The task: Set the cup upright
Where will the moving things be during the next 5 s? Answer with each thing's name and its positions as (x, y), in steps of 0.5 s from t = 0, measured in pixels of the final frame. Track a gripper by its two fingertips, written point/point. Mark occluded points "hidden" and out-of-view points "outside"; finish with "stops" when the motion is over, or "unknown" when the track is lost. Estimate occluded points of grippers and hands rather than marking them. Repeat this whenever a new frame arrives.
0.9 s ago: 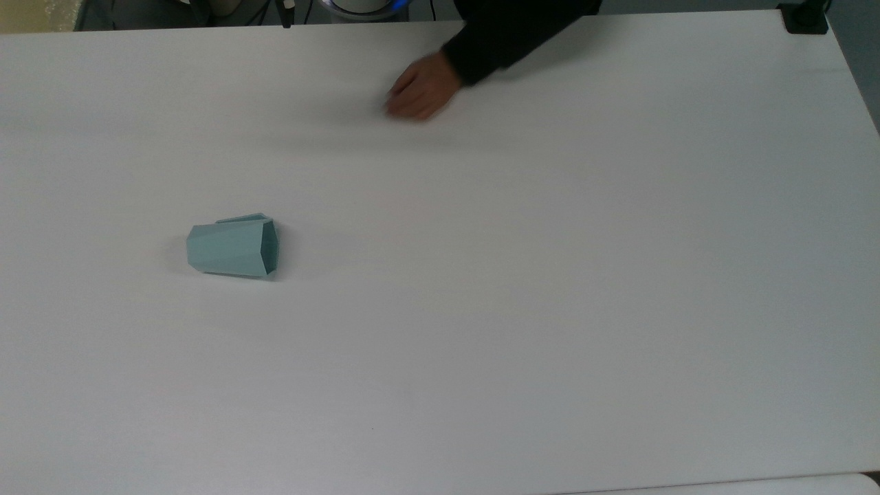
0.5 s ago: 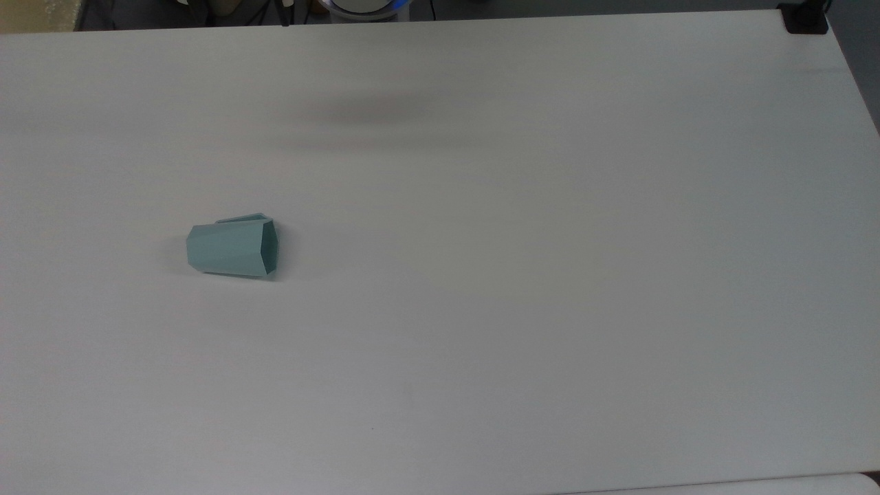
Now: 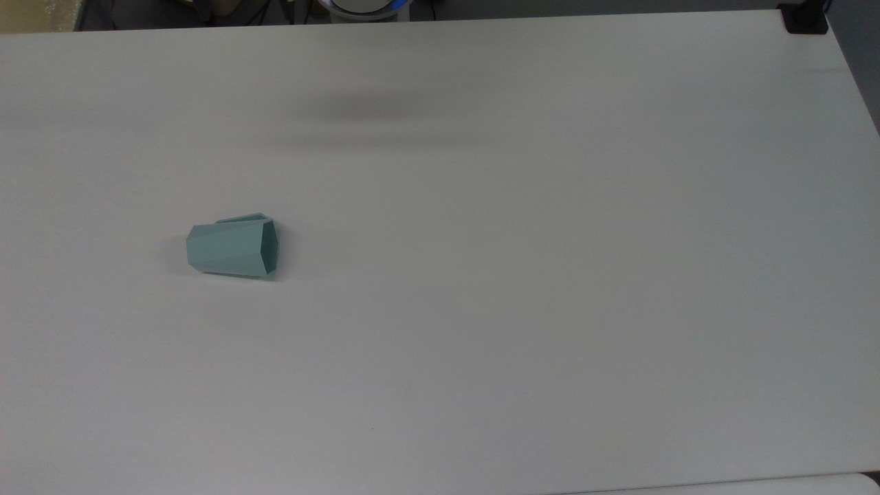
robot gripper: (209, 21)/(289, 23) (205, 27)/(289, 30) (201, 79)/(287, 88) (234, 123)/(311, 142) (256, 166)/(321, 193) (260, 202)/(311, 230) (232, 210)/(281, 239) (208, 213)/(256, 242) (206, 225)/(241, 246) (204, 234)/(224, 246) (209, 223)/(219, 230)

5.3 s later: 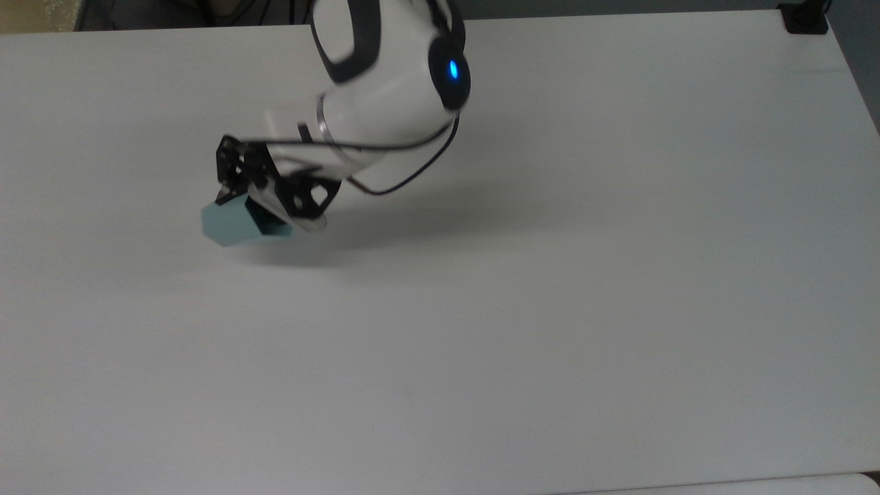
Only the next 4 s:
teal hexagonal cup: (247, 216) (329, 168) (384, 155) (400, 168) (404, 180) stops
robot gripper: (219, 202)/(231, 209) (293, 161)/(307, 164) (350, 156)/(363, 157) (368, 173)/(381, 173) (372, 184)/(386, 184) (356, 177)/(402, 185) (315, 137)/(381, 152) (260, 80)/(335, 95) (210, 22)/(293, 23)

